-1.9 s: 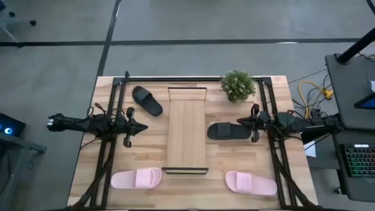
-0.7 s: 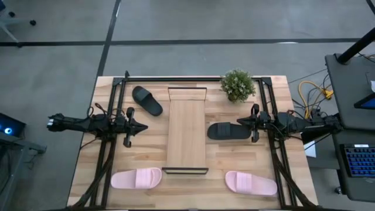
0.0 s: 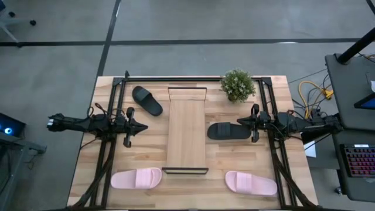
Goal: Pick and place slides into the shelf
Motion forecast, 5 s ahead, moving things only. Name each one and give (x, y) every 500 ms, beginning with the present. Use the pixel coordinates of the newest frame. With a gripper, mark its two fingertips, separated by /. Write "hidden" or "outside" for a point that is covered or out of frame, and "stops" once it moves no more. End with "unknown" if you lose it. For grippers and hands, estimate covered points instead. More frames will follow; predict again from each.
robot's left gripper: (147, 128)/(147, 128) (147, 128)/(147, 128) (147, 128)/(147, 128) (147, 128)/(147, 128) (147, 124)/(147, 124) (144, 115)/(144, 115) stops
robot's right gripper: (236, 120)/(236, 120) (236, 120)/(236, 120) (236, 120)/(236, 120) (237, 120)/(237, 120) (238, 120)/(237, 121) (246, 113)/(241, 113) (238, 119)/(240, 119) (231, 124)/(235, 125) (228, 126)/(232, 128) (222, 129)/(227, 129) (220, 129)/(225, 130)

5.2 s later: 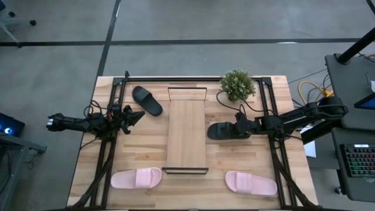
black slide sandal: (229, 131) (228, 128) (228, 125) (219, 118) (205, 110) (193, 105) (186, 103) stops
robot's right gripper: (221, 129)/(225, 130) (223, 130)/(223, 130) (217, 127)/(218, 127) (217, 120)/(217, 120) (202, 110)/(202, 110) (180, 104)/(180, 104) (178, 102)/(178, 102) stops

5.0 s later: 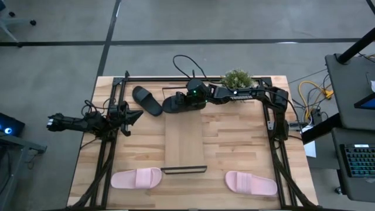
robot's right gripper: (176, 103)/(176, 103) (178, 106)/(178, 106) (176, 104)/(176, 104) (176, 104)/(176, 104) (175, 106)/(175, 106) (175, 106)/(176, 106) (174, 106)/(179, 107) (175, 106)/(181, 107) (180, 100)/(186, 100) (181, 98)/(187, 96) (189, 98)/(192, 92)

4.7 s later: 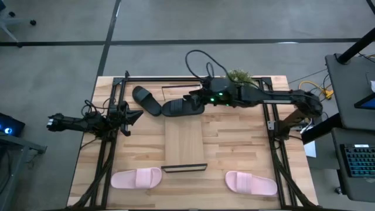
robot's left gripper: (143, 112)/(143, 112) (142, 112)/(142, 112) (142, 112)/(142, 112) (142, 111)/(142, 111) (142, 110)/(142, 110) (141, 105)/(141, 105) (140, 99)/(139, 103) (157, 99)/(156, 105) (167, 111)/(168, 116) (155, 96)/(158, 100) (150, 87)/(154, 90)
robot's right gripper: (184, 96)/(189, 92) (191, 104)/(193, 97) (204, 111)/(204, 106) (223, 114)/(223, 114) (229, 121)/(229, 121) (231, 116)/(231, 116) stops

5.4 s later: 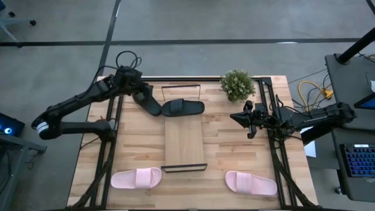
robot's left gripper: (147, 83)/(151, 85) (140, 80)/(145, 81) (138, 78)/(143, 80) (135, 78)/(140, 80) (133, 88)/(138, 89) (135, 88)/(140, 89) (137, 89)/(141, 91) stops

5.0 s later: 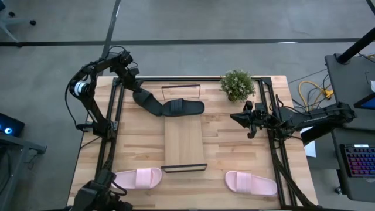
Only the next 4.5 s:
robot's left gripper: (138, 91)/(141, 91) (139, 91)/(142, 92) (139, 92)/(143, 92) (141, 96)/(144, 96) (143, 95)/(146, 95) (144, 97)/(147, 97) (144, 97)/(144, 97) (142, 97)/(142, 97) (141, 96)/(141, 96) (138, 94)/(138, 94)

